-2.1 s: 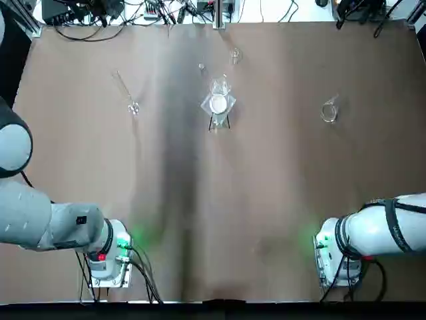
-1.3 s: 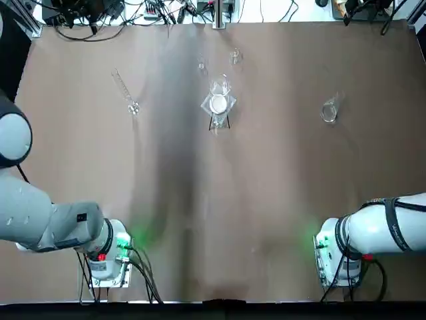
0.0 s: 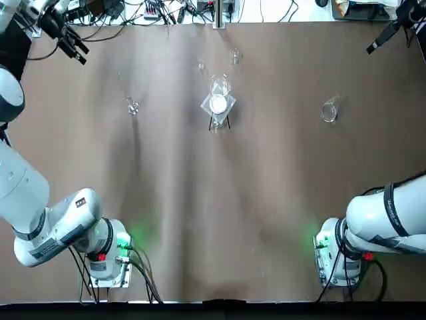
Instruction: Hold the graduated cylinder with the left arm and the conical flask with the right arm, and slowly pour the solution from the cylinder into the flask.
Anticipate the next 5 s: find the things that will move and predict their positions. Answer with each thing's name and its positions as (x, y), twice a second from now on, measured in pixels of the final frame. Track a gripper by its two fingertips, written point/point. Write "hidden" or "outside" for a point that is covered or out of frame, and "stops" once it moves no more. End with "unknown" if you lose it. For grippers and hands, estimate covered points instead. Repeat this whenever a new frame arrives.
glass graduated cylinder: (125, 91) (125, 91) (125, 91) (125, 91) (125, 91) (125, 91) (125, 91) (125, 91) (126, 91) (127, 83) (134, 73)
left gripper: (85, 63)/(88, 52) (96, 74)/(102, 56) (111, 88)/(116, 70) (116, 92)/(122, 74) (121, 96)/(128, 77) (124, 96)/(130, 81) (126, 95)/(130, 84) (127, 94)/(130, 86) (127, 94)/(130, 86) (129, 87)/(132, 78) (135, 77)/(139, 69)
right gripper: (369, 53)/(377, 44) (367, 67)/(368, 57) (365, 81)/(363, 67) (355, 99)/(353, 82) (349, 112)/(346, 94) (344, 118)/(341, 99) (341, 121)/(338, 102) (337, 123)/(336, 103) (333, 123)/(332, 105) (331, 122)/(331, 105) (329, 122)/(329, 104)

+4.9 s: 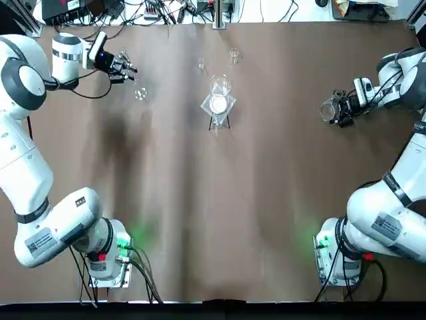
glass graduated cylinder: (132, 75) (143, 61) (161, 55) (178, 61) (182, 64) (186, 68) (190, 70) stops
glass conical flask: (330, 107) (330, 107) (329, 106) (328, 104) (328, 103) (328, 103) (328, 102) (328, 102) (328, 101) (329, 99) (330, 95)
left gripper: (134, 79)/(137, 71) (146, 65)/(149, 56) (166, 60)/(169, 52) (180, 67)/(184, 59) (184, 71)/(188, 62) (188, 74)/(191, 66) (192, 77)/(194, 68) stops
right gripper: (329, 122)/(329, 104) (328, 121)/(328, 103) (329, 120)/(328, 102) (327, 117)/(327, 101) (326, 116)/(326, 100) (324, 116)/(324, 99) (323, 116)/(323, 99) (323, 116)/(323, 99) (323, 116)/(323, 98) (324, 113)/(324, 96) (325, 109)/(325, 92)

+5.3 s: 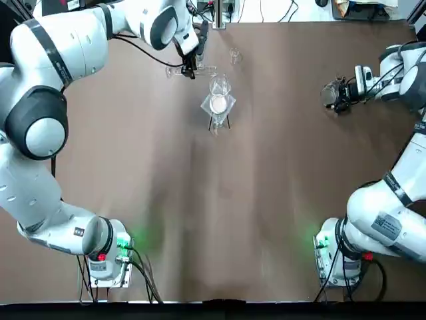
glass conical flask: (331, 93) (334, 82) (337, 70) (340, 57) (335, 51) (330, 49) (325, 47) (317, 47) (309, 46) (303, 43) (296, 43)
right gripper: (326, 107)/(326, 89) (329, 98)/(328, 80) (333, 87)/(332, 69) (337, 77)/(335, 60) (333, 73)/(331, 55) (329, 71)/(327, 53) (325, 68)/(322, 52) (318, 68)/(315, 51) (311, 67)/(308, 50) (306, 65)/(303, 48) (299, 65)/(296, 48)

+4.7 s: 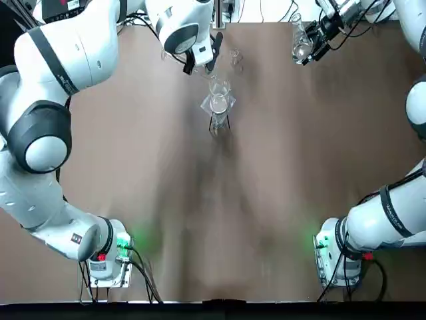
glass graduated cylinder: (189, 67) (188, 63) (185, 56) (172, 52) (156, 49) (142, 52) (131, 65) (131, 74) (130, 82) stops
glass conical flask: (301, 42) (291, 44) (280, 48) (272, 52) (265, 55) (258, 59) (252, 61) (247, 61) (243, 63) (240, 66) (238, 70)
left gripper: (189, 75)/(192, 65) (190, 72)/(192, 62) (188, 65)/(191, 55) (176, 59)/(178, 50) (159, 54)/(162, 45) (144, 55)/(147, 47) (134, 67)/(136, 58) (132, 79)/(135, 69) (131, 86)/(134, 77) (131, 90)/(133, 82) (131, 91)/(133, 81)
right gripper: (304, 64)/(300, 47) (294, 65)/(292, 48) (284, 68)/(282, 51) (276, 71)/(274, 54) (269, 75)/(267, 58) (263, 78)/(261, 61) (259, 81)/(257, 63) (254, 81)/(253, 63) (251, 84)/(251, 65) (251, 87)/(250, 67) (250, 90)/(249, 70)

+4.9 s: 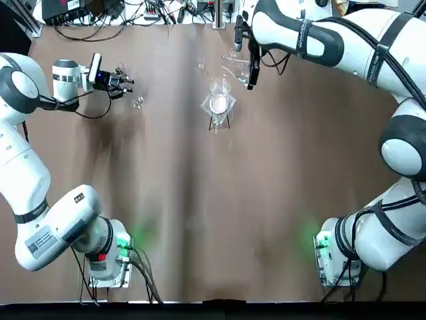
glass conical flask: (238, 69) (239, 72) (239, 76) (237, 78) stops
left gripper: (132, 91)/(134, 82) (127, 93)/(130, 79) (123, 95)/(127, 76) (110, 90)/(115, 70) (94, 71)/(100, 52) (86, 50)/(91, 32) (92, 36)/(97, 19) (106, 31)/(110, 16) (111, 28)/(118, 16) (114, 33)/(119, 18) (115, 34)/(119, 19)

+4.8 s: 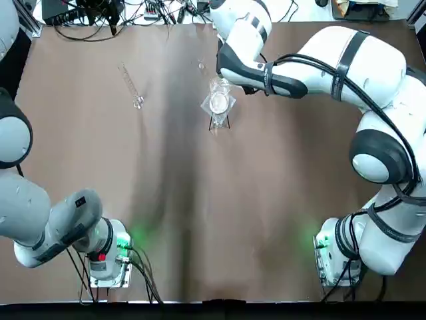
glass conical flask: (236, 78) (236, 78) (236, 77) (236, 78) (235, 79) (235, 80) (234, 80) (235, 78) (235, 72) (234, 69) (234, 60)
left gripper: (114, 35)/(118, 19) (117, 33)/(120, 19) (119, 33)/(122, 19) (115, 23)/(118, 13) (113, 21)/(116, 12) (112, 22)/(116, 13) (112, 23)/(116, 13) (112, 23)/(116, 13) (112, 24)/(116, 13) stops
right gripper: (250, 94)/(249, 73) (250, 94)/(248, 73) (250, 93)/(248, 73) (250, 94)/(248, 74) (249, 94)/(248, 74) (249, 95)/(248, 75) (249, 95)/(248, 75) (250, 94)/(248, 73) (251, 89)/(249, 69) (249, 87)/(247, 67) (248, 79)/(246, 59)

